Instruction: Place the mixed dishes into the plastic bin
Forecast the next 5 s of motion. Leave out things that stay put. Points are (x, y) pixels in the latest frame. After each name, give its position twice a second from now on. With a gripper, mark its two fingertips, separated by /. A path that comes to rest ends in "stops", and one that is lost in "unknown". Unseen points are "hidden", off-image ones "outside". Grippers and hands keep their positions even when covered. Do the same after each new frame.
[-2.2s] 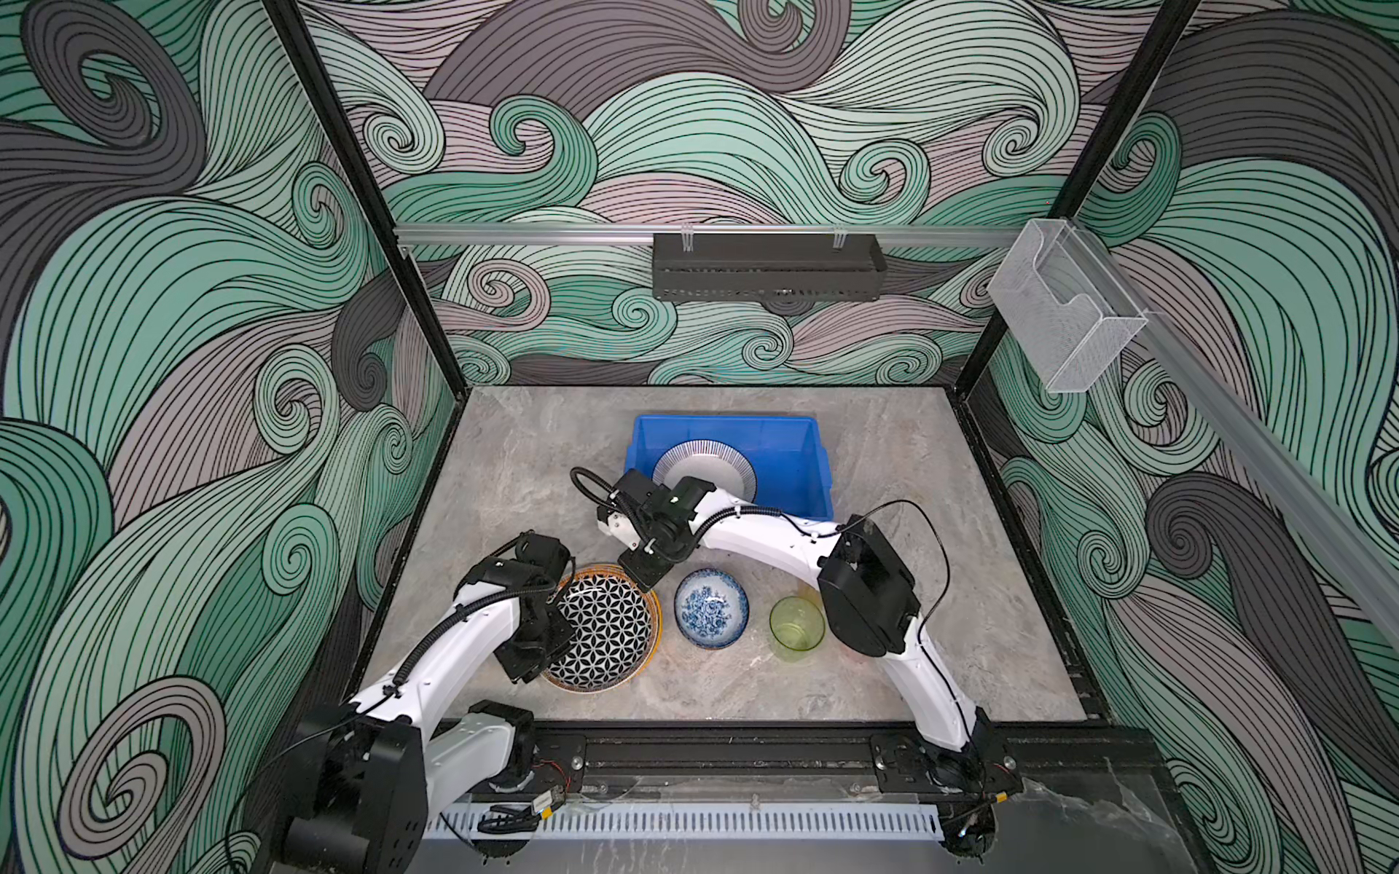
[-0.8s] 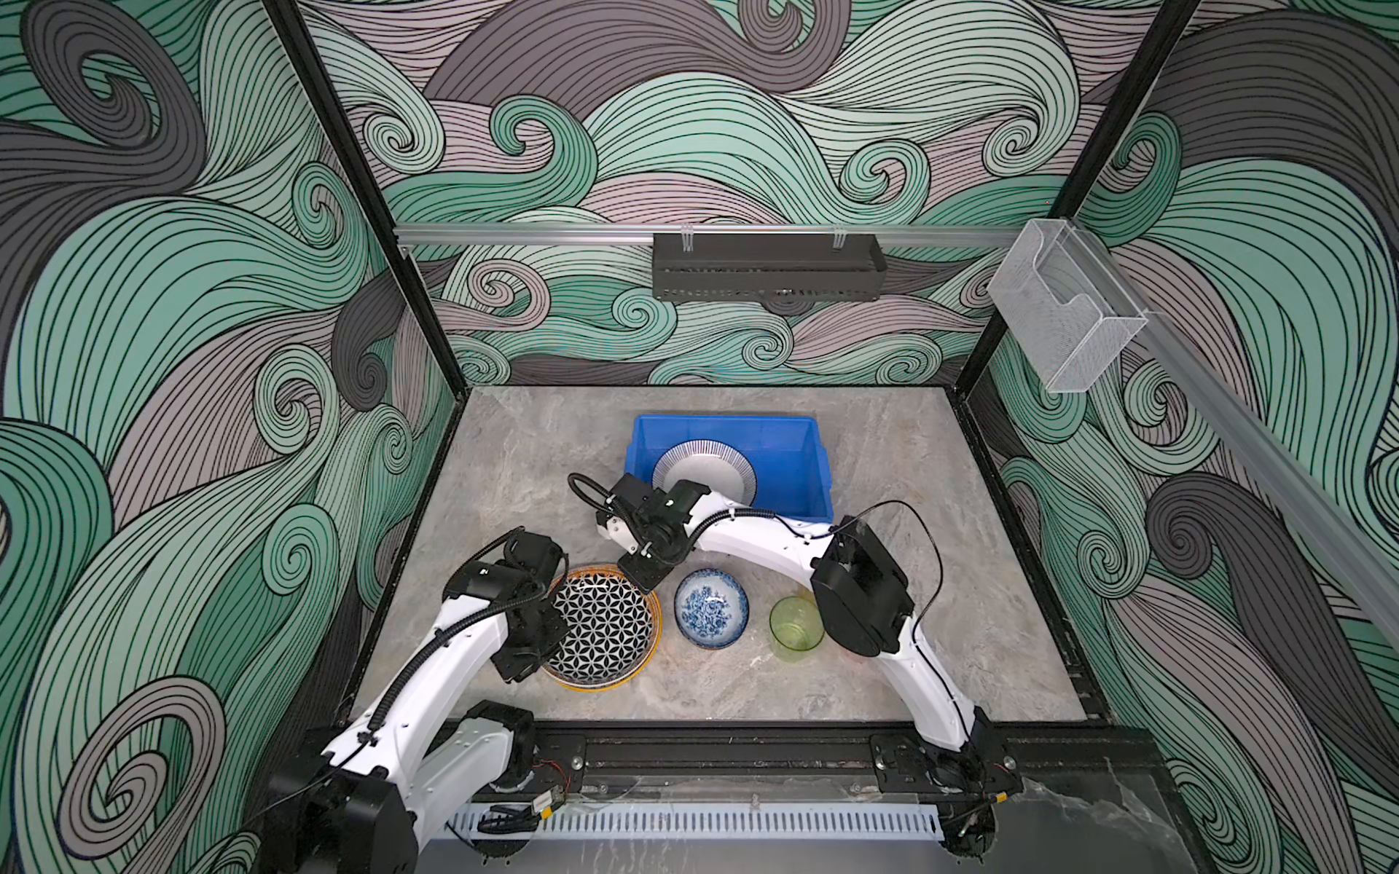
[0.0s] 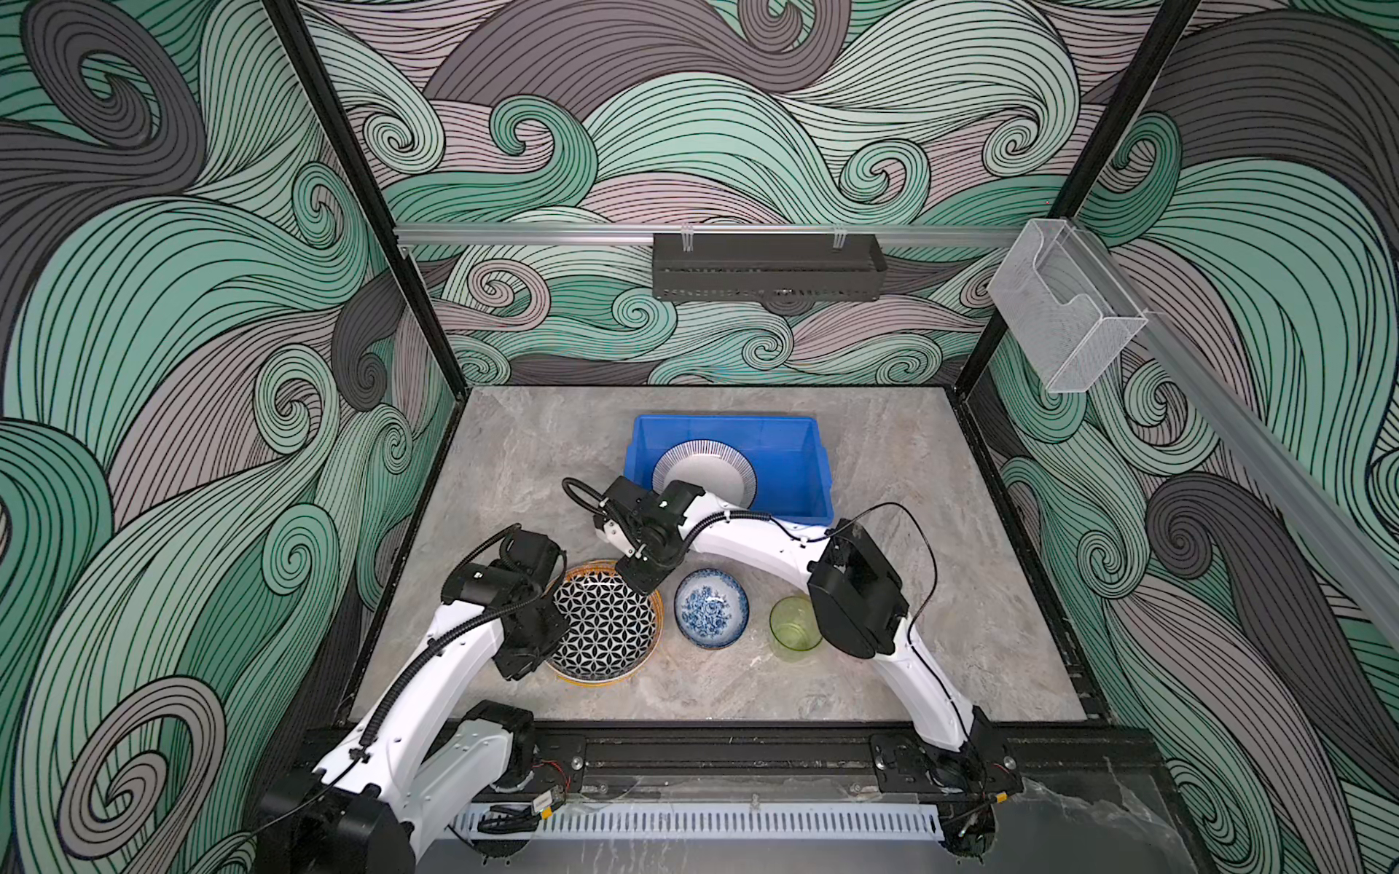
black and white patterned plate: (599, 623) (599, 621) (597, 621) (597, 621) (597, 621) (595, 619) (593, 611) (589, 591) (599, 558) (628, 503) (673, 473)
robot's left gripper: (545, 657)/(549, 653) (545, 653)/(548, 650) (542, 648)/(543, 646) (543, 647)/(544, 646) (542, 646)/(543, 646) (543, 642)/(544, 642) (539, 636)/(539, 635) (532, 614)/(533, 614) (541, 576)/(542, 575) (576, 512)/(577, 511) (626, 467)/(626, 466)
robot's right gripper: (633, 590)/(642, 581) (634, 590)/(643, 581) (634, 591)/(643, 582) (634, 590)/(642, 582) (632, 590)/(642, 580) (613, 599)/(626, 586) (611, 576)/(626, 562) (627, 522)/(645, 509) (679, 487)/(698, 479) (722, 475)/(743, 470) (745, 468)/(766, 466)

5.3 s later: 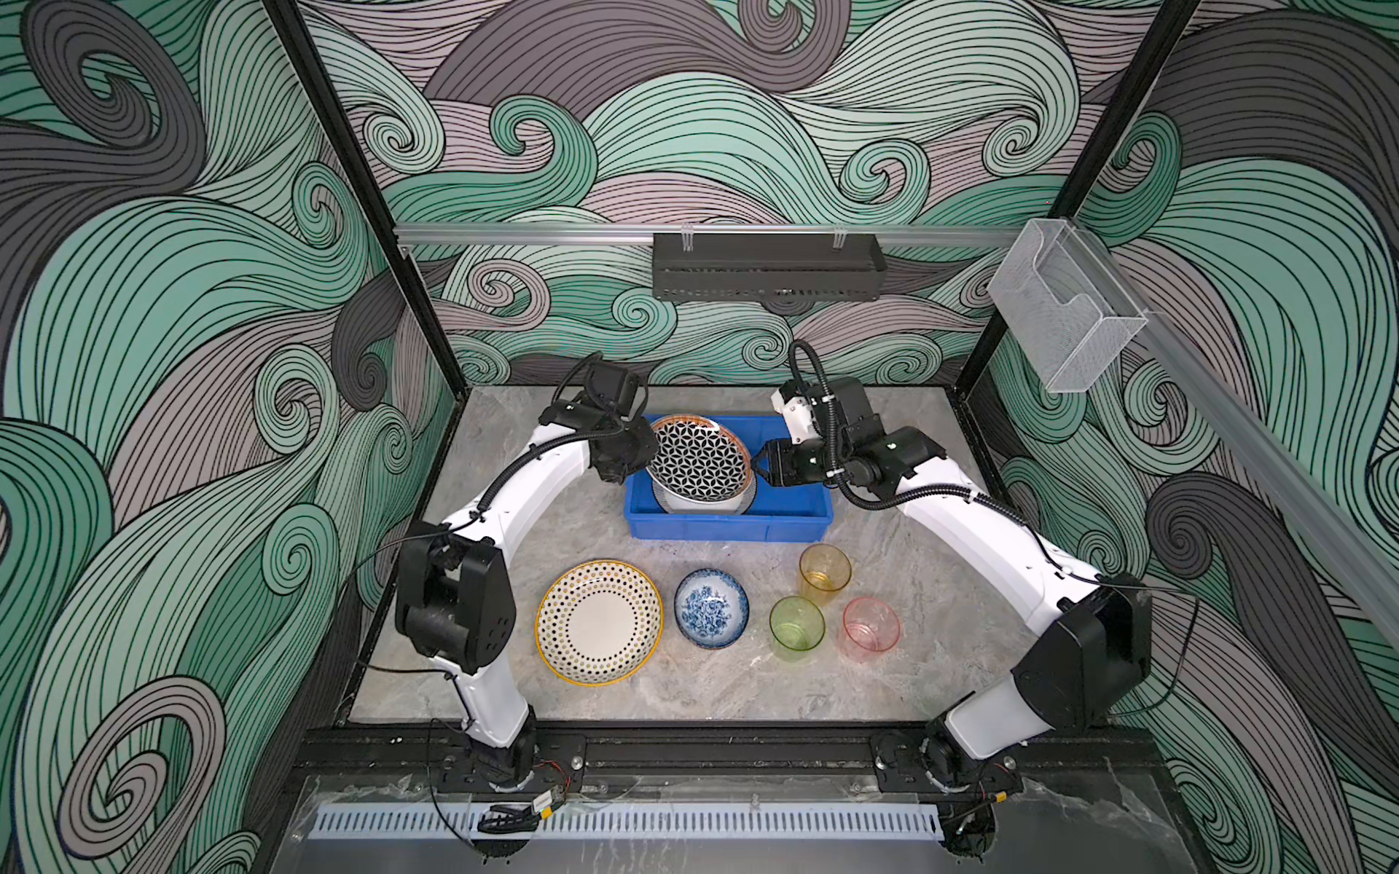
robot's left gripper: (647, 459)/(647, 458) (661, 457)/(661, 457) (663, 465)/(663, 465) (663, 469)/(664, 468) (663, 480)/(663, 479) (663, 483)/(663, 483) (663, 489)/(663, 489) (659, 490)/(660, 489) stops

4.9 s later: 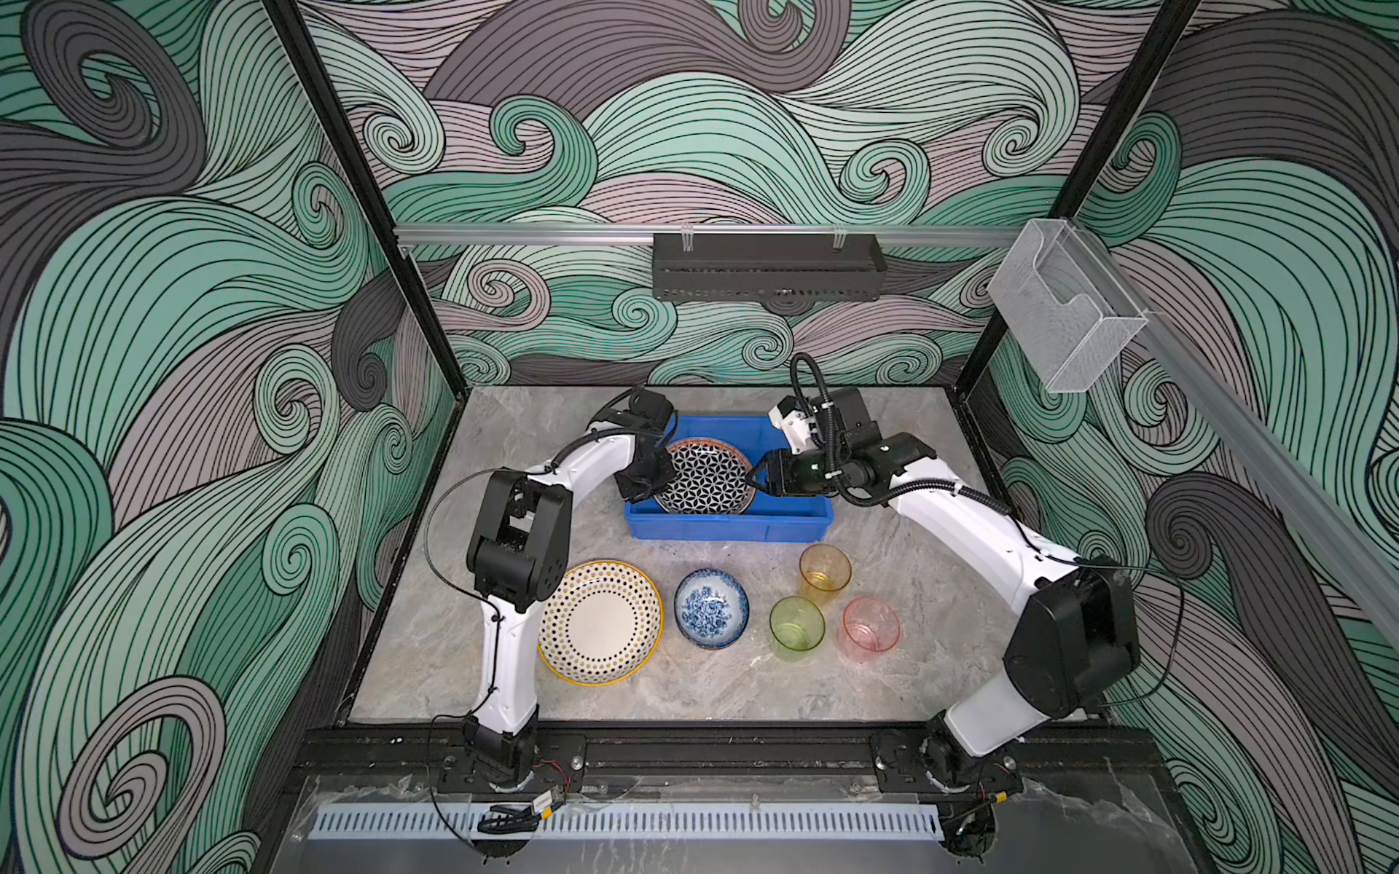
robot's left gripper: (653, 495)/(658, 493) (655, 495)/(659, 493) (655, 487)/(661, 484) (649, 480)/(656, 477) (620, 503)/(629, 499) (577, 550)/(594, 543) (554, 607)/(573, 597) (543, 648)/(562, 635) (539, 669)/(557, 653) (552, 675)/(568, 659) (559, 676)/(570, 665)
robot's right gripper: (746, 480)/(765, 480) (744, 485)/(763, 486) (740, 488)/(759, 488) (731, 489)/(750, 488) (711, 496)/(732, 492) (704, 495)/(726, 490) (692, 491)/(718, 484) stops

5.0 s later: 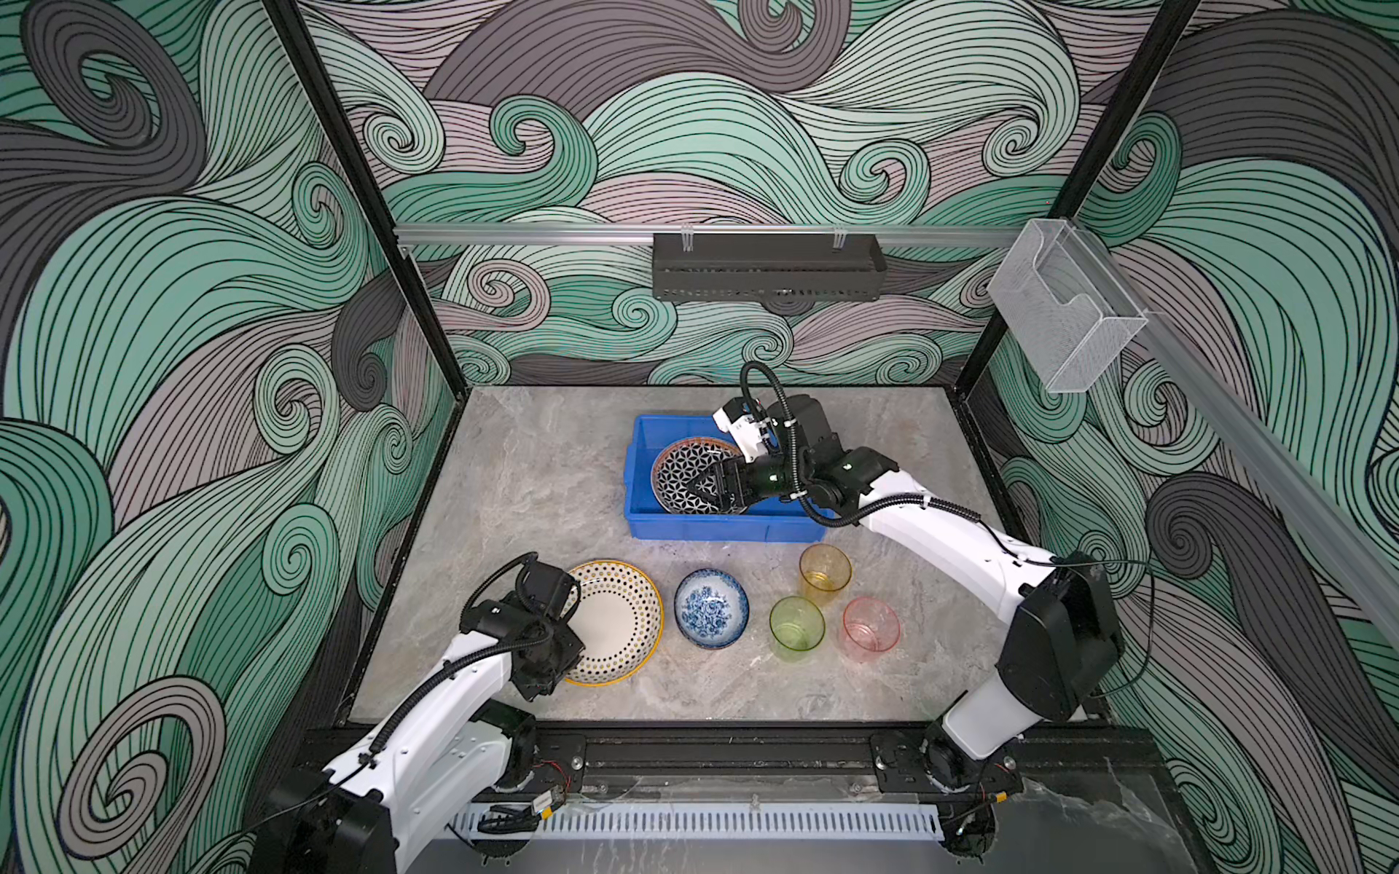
cream dotted plate with yellow rim: (599, 621) (612, 616) (611, 611) (606, 605) (591, 604) (586, 590) (586, 557) (596, 529) (622, 487) (648, 460) (676, 447)
robot's left gripper: (559, 676)/(571, 665) (566, 662)/(570, 658) (563, 652)/(565, 650) (555, 634)/(555, 634) (540, 628)/(540, 628) (533, 612)/(534, 612) (529, 573)/(529, 573) (542, 540)/(542, 540) (568, 491)/(568, 491) (599, 463)/(599, 463) (630, 448)/(630, 448)
robot's right gripper: (689, 487)/(715, 479) (689, 488)/(713, 480) (688, 489)/(712, 482) (684, 486)/(706, 480) (680, 494)/(702, 487) (683, 493)/(706, 486) (698, 480)/(724, 471) (737, 469)/(767, 465) (758, 467)/(789, 466) (768, 462)/(799, 462) (771, 463)/(803, 464)

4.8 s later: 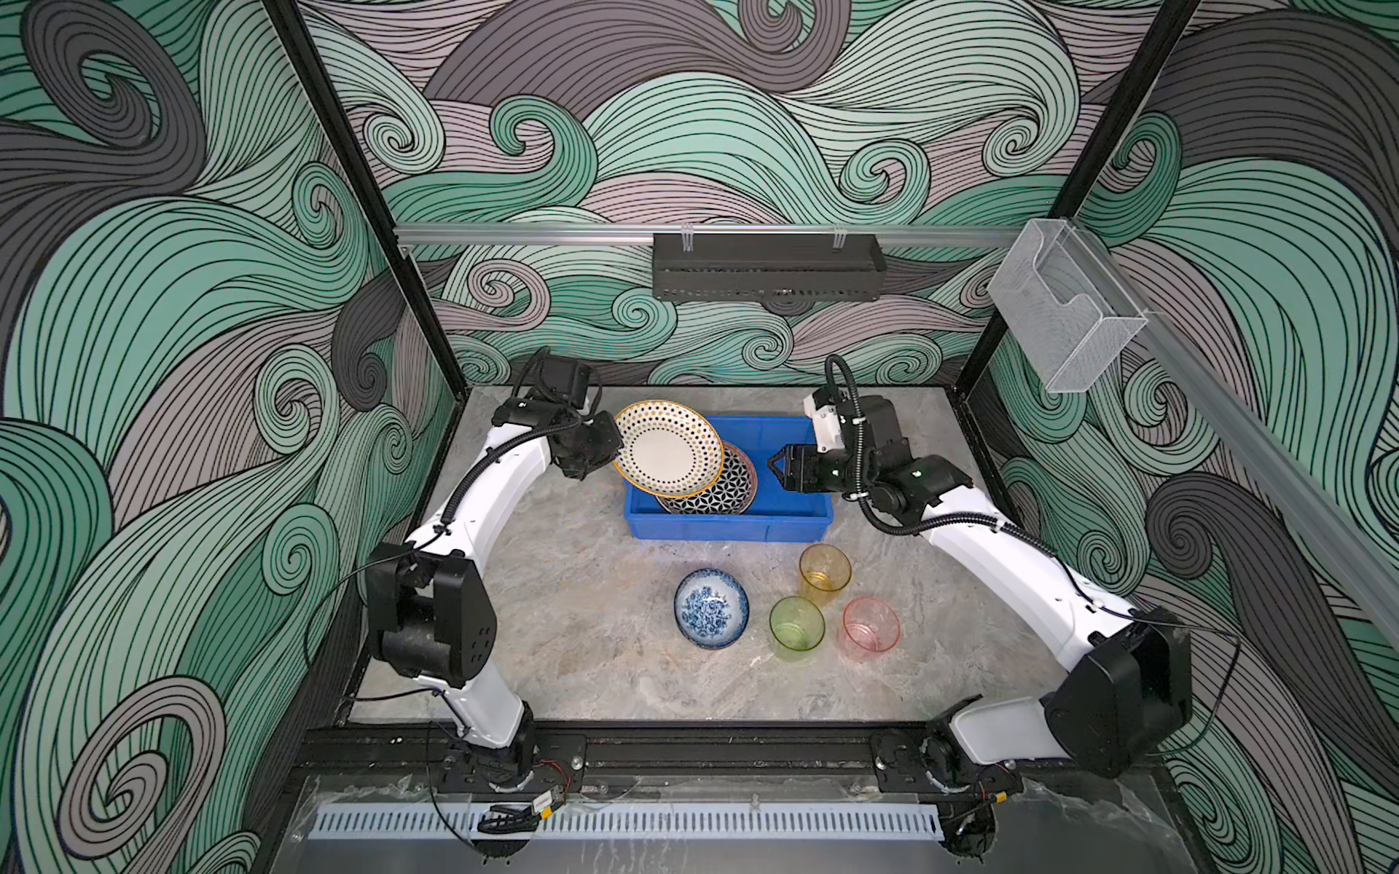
cream dotted plate with yellow rim: (667, 448) (695, 446) (698, 455) (700, 464) (702, 470) stops
robot's left gripper: (618, 454)/(618, 454) (647, 447)/(647, 447) (653, 457)/(653, 457) (657, 463)/(657, 463) (659, 467)/(659, 467) (660, 469)/(660, 469) (659, 471)/(659, 471) (658, 477)/(658, 477) stops
robot's right gripper: (770, 462)/(802, 462) (773, 464)/(805, 464) (772, 465)/(804, 465) (770, 467)/(801, 467) (768, 468)/(799, 469) (766, 474)/(796, 475) (764, 478)/(795, 479) (762, 481)/(793, 482) stops

